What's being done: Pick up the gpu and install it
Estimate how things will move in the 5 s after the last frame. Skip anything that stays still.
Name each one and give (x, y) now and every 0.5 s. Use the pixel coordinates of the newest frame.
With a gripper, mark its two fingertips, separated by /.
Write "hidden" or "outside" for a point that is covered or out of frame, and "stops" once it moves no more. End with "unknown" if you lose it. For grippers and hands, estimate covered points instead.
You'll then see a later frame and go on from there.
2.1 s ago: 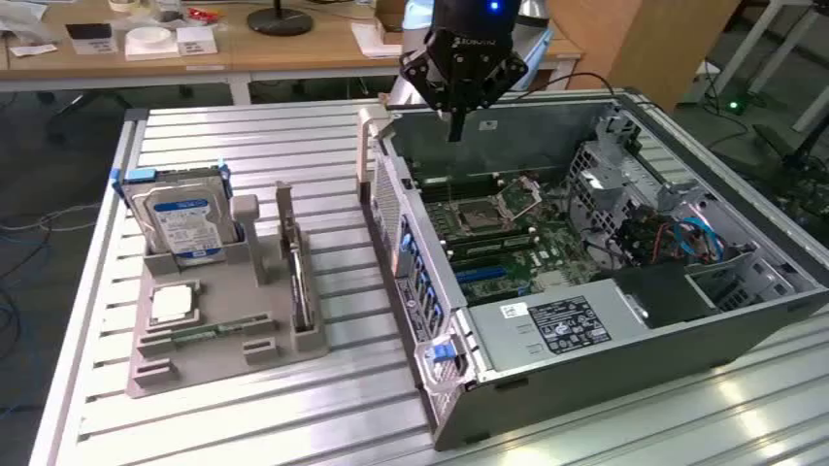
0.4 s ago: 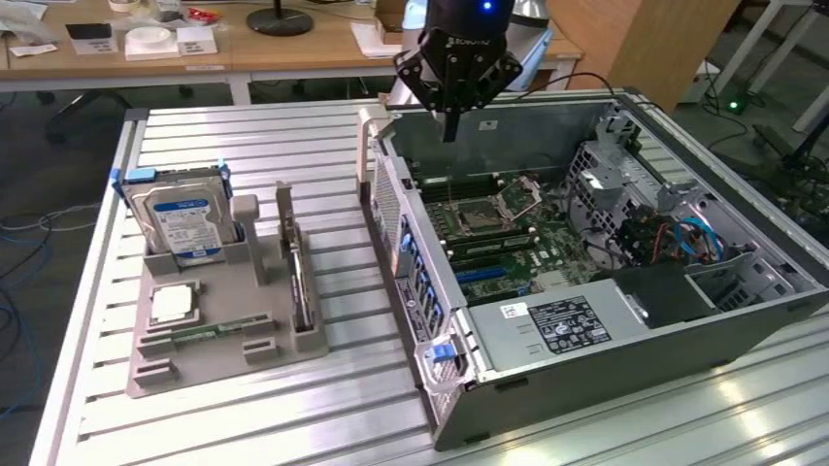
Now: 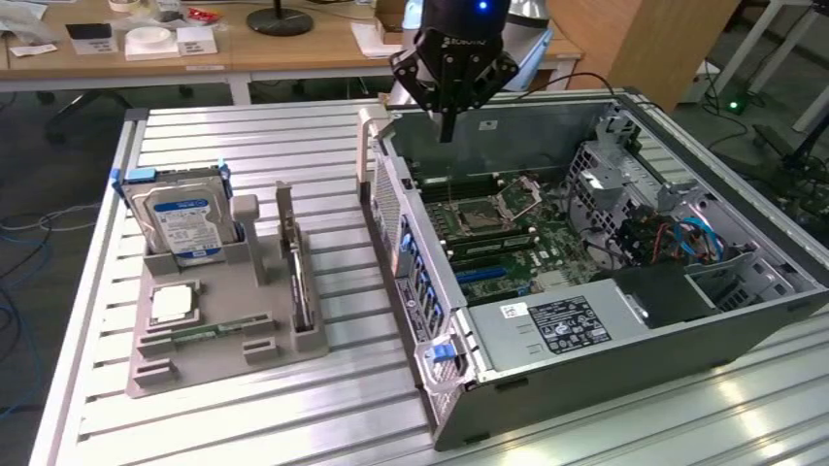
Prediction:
gripper: (443, 137)/(442, 137) (439, 138)/(438, 138) (435, 138)/(435, 138) (432, 138)/(431, 138) (427, 139)/(427, 139) (422, 139)/(422, 139) (416, 140)/(416, 140) (410, 140)/(409, 140) (403, 141)/(402, 141) (395, 141)/(394, 141) (386, 142)/(386, 142)

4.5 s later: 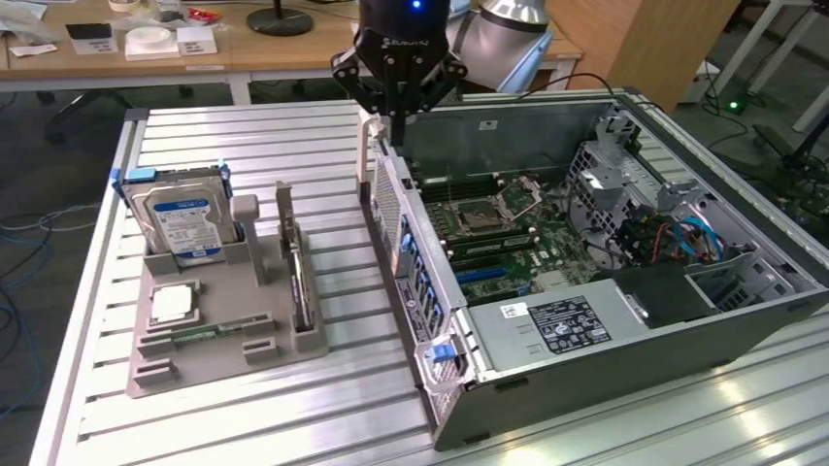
gripper: (395, 141)/(394, 141) (386, 142)/(386, 142) (377, 143)/(376, 143) (367, 144)/(367, 144) (358, 144)/(357, 144) (348, 145)/(347, 145) (338, 146)/(338, 146) (328, 147)/(328, 147) (319, 148)/(319, 148) (310, 148)/(309, 148) (300, 149)/(300, 149)

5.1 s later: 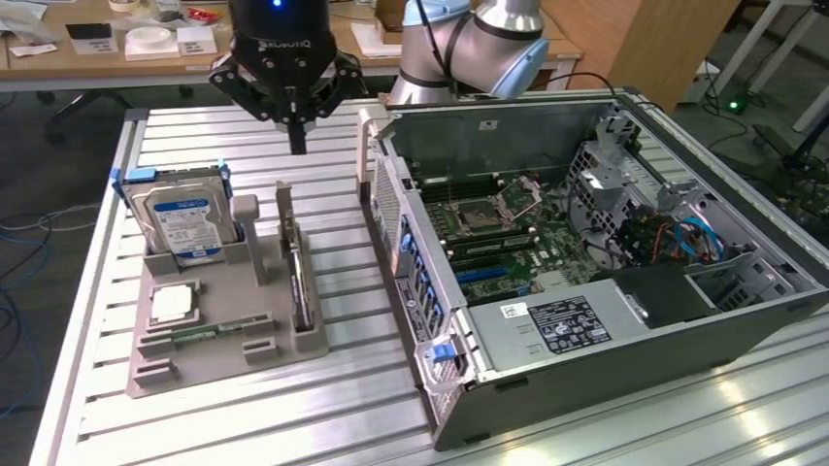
gripper: (299, 149)/(298, 149) (289, 150)/(288, 150) (279, 151)/(278, 151) (270, 152)/(269, 152) (268, 152)/(268, 152) (268, 152)/(268, 152) (268, 152)/(268, 152) (276, 151)/(260, 152) (285, 150)/(250, 152) (296, 147)/(238, 150) (298, 150)/(234, 153)

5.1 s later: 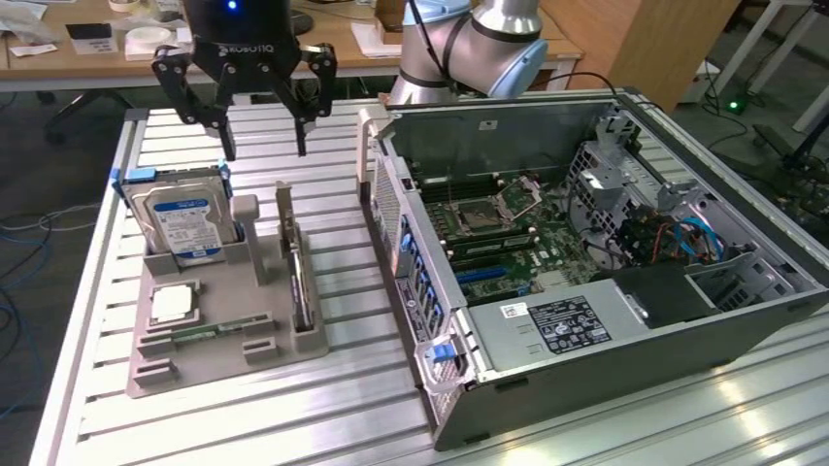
gripper: (298, 151)/(234, 155) (299, 159)/(235, 163) (300, 167)/(237, 172) (301, 175)/(238, 180) (302, 181)/(239, 187) (303, 189)/(240, 194) (303, 194)/(241, 200) (304, 199)/(243, 205) (304, 203)/(244, 210) (304, 207)/(244, 213) (305, 211)/(245, 217)

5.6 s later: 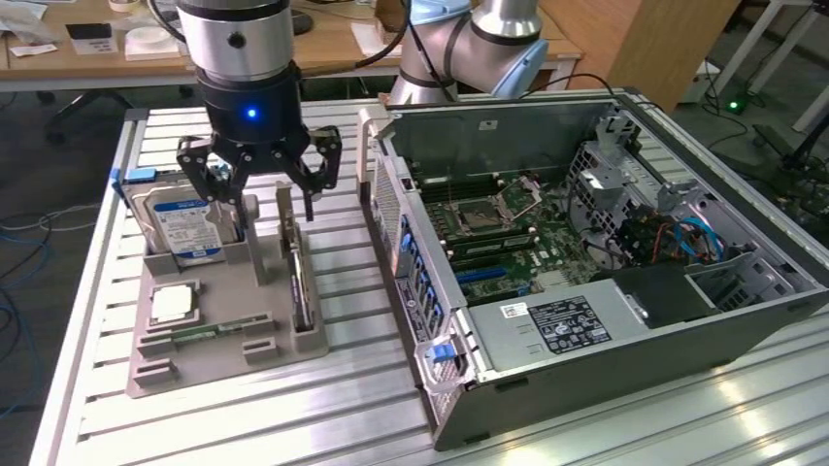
gripper: (305, 217)/(247, 223) (306, 221)/(248, 227) (306, 225)/(249, 232) (306, 228)/(249, 235) (307, 230)/(250, 238) (307, 232)/(251, 241) (307, 235)/(251, 244) (308, 240)/(253, 248) (308, 243)/(254, 252) (309, 246)/(255, 255) (309, 250)/(255, 259)

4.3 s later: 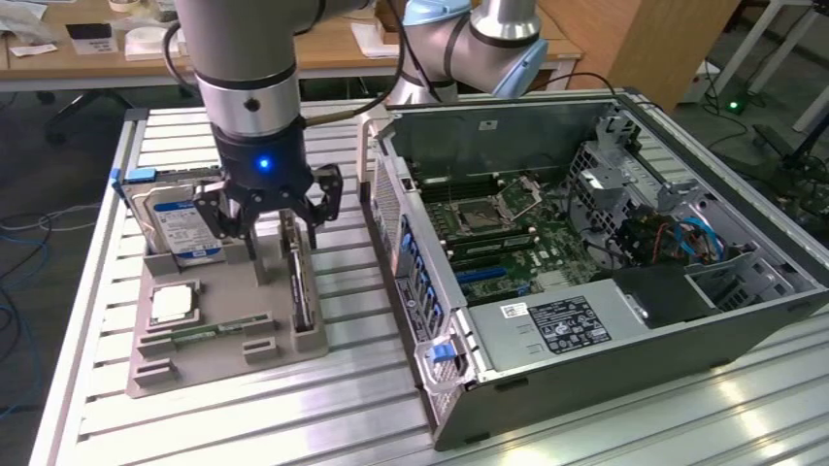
gripper: (309, 245)/(254, 254) (309, 248)/(255, 257) (309, 252)/(256, 261) (312, 255)/(259, 264) (314, 257)/(261, 266) (314, 261)/(263, 269) (315, 265)/(264, 274) (316, 269)/(265, 278) (316, 274)/(266, 283) stops

